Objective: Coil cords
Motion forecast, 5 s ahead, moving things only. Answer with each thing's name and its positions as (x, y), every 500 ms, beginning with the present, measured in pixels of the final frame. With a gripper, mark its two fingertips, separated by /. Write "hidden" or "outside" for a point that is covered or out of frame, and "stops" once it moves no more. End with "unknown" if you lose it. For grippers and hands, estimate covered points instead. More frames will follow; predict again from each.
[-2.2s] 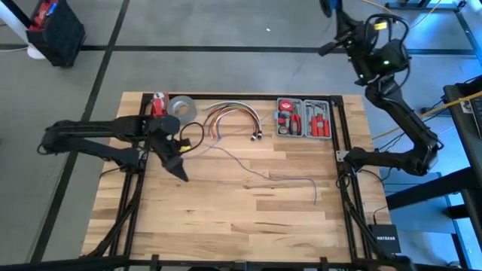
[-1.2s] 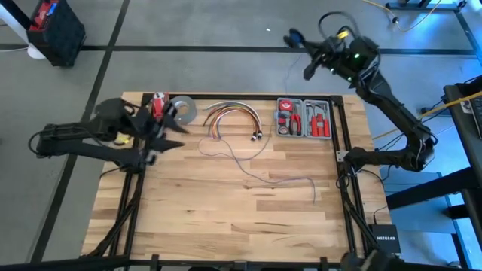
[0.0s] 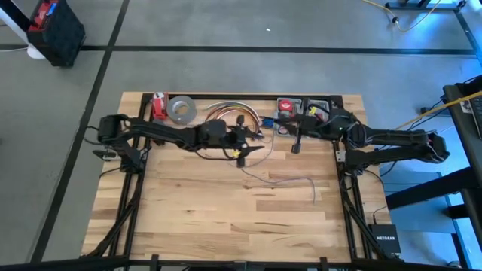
blue wire spool: (267, 123) (266, 128) (265, 130) (264, 130) (260, 118) (256, 116) (260, 103) (261, 100) (259, 102) stops
robot's left gripper: (264, 138)/(264, 147) (273, 141)/(273, 149) (269, 142)/(269, 142) (239, 124)/(239, 124) (246, 131)/(246, 131) (268, 133)/(268, 133) (267, 132)/(267, 132) (266, 135)/(266, 135) (266, 138)/(267, 145) (264, 134)/(266, 141) (263, 129)/(264, 135)
robot's right gripper: (274, 121)/(274, 121) (273, 126)/(273, 126) (272, 127)/(272, 126) (272, 128)/(272, 128) (268, 114)/(268, 114) (264, 115)/(264, 115) (268, 102)/(268, 102) (269, 98)/(269, 98) (268, 101)/(268, 101) stops

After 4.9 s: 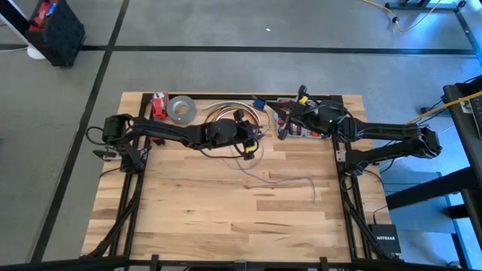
blue wire spool: (259, 105) (258, 110) (259, 115) (259, 117) (257, 114) (255, 111) (259, 106) (268, 107) stops
robot's left gripper: (263, 128)/(264, 135) (260, 132)/(260, 132) (246, 128)/(246, 128) (228, 129)/(228, 129) (232, 128)/(232, 128) (251, 135)/(251, 135) (255, 133)/(255, 133) (248, 129)/(248, 129) (247, 133)/(249, 142) (237, 138)/(238, 147) (257, 132)/(259, 142)
robot's right gripper: (267, 103)/(268, 103) (265, 108)/(265, 108) (265, 115)/(265, 115) (267, 122)/(267, 122) (268, 122)/(268, 122) (265, 107)/(265, 107) (267, 105)/(267, 105) (278, 107)/(278, 106) stops

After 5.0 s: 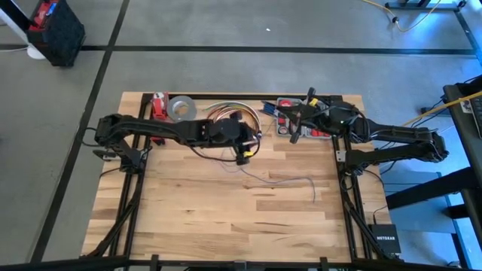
blue wire spool: (269, 108) (269, 109) (268, 112) (268, 120) (265, 125) (253, 120) (252, 114) (259, 114) (267, 113) (292, 100) (301, 96)
robot's left gripper: (257, 132)/(259, 142) (266, 130)/(268, 138) (267, 134)/(267, 134) (249, 124)/(249, 124) (250, 130)/(250, 130) (262, 132)/(262, 133) (264, 131)/(264, 132) (264, 129)/(264, 129) (263, 130)/(263, 130) (263, 129)/(263, 129) (258, 129)/(258, 129)
robot's right gripper: (277, 107)/(277, 107) (277, 108)/(277, 107) (277, 108)/(277, 108) (276, 120)/(276, 119) (274, 120)/(274, 120) (260, 118)/(260, 118) (260, 109)/(260, 109) (270, 108)/(270, 107) (274, 112)/(274, 112) (284, 114)/(284, 114) (300, 103)/(300, 102)

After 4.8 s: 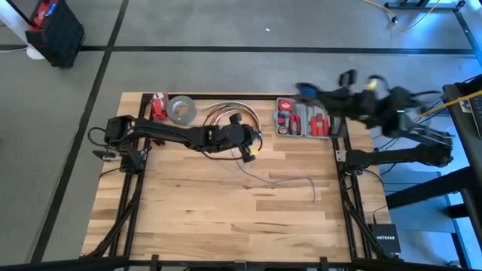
blue wire spool: (308, 92) (290, 103) (284, 103) (278, 112) (272, 123) (267, 123) (288, 107) (292, 103) (274, 114) (272, 114) (271, 117)
robot's left gripper: (258, 133)/(258, 133) (259, 134)/(259, 134) (247, 137)/(248, 143) (247, 136)/(248, 144) (243, 134)/(245, 141) (243, 133)/(245, 140) (230, 137)/(233, 143) (247, 131)/(249, 138) (263, 132)/(265, 139) (267, 133)/(269, 140) (262, 132)/(262, 132)
robot's right gripper: (305, 95)/(305, 95) (298, 103)/(298, 103) (293, 102)/(293, 102) (284, 120)/(284, 119) (281, 123)/(281, 123) (275, 123)/(275, 123) (295, 105)/(295, 105) (293, 113)/(293, 112) (281, 113)/(281, 113) stops

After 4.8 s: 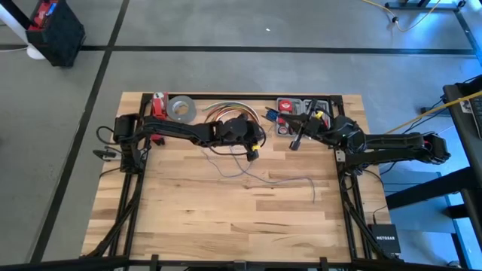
blue wire spool: (272, 115) (270, 120) (267, 115) (265, 112) (266, 114) (276, 108) (283, 110) (278, 112) (268, 113) (264, 112) (264, 114)
robot's left gripper: (264, 134)/(265, 136) (249, 111)/(249, 111) (254, 110)/(254, 111) (272, 127)/(272, 127) (274, 125)/(274, 125) (273, 125)/(273, 125) (272, 124)/(272, 124) (256, 102)/(256, 102) (255, 107)/(255, 107) (267, 116)/(267, 117) (272, 122)/(272, 123)
robot's right gripper: (280, 115)/(280, 115) (278, 119)/(278, 119) (274, 115)/(274, 114) (274, 112)/(274, 111) (275, 111)/(275, 111) (286, 104)/(286, 104) (293, 106)/(293, 106) (290, 117)/(290, 117) (276, 112)/(276, 112) (271, 109)/(271, 109) (271, 106)/(271, 106)

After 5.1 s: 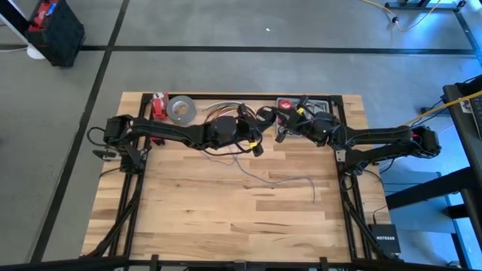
blue wire spool: (264, 114) (264, 178) stops
thin blue wire: (242, 158) (247, 163) stops
robot's left gripper: (272, 122)/(272, 122) (261, 132)/(261, 132) (258, 133)/(258, 133) (258, 123)/(260, 129) (261, 124)/(263, 131) (266, 140)/(267, 147) (269, 129)/(270, 136) (265, 147)/(265, 154) (255, 157)/(255, 163) (259, 162)/(258, 168) (260, 164)/(259, 170)
robot's right gripper: (271, 108)/(271, 108) (274, 128)/(275, 127) (275, 158)/(276, 151) (276, 159)/(276, 152) (276, 159)/(276, 152) (276, 159)/(276, 152) (276, 159)/(276, 152) (276, 159)/(276, 152) (267, 156)/(267, 148) (276, 178)/(273, 171) (273, 177)/(271, 171)

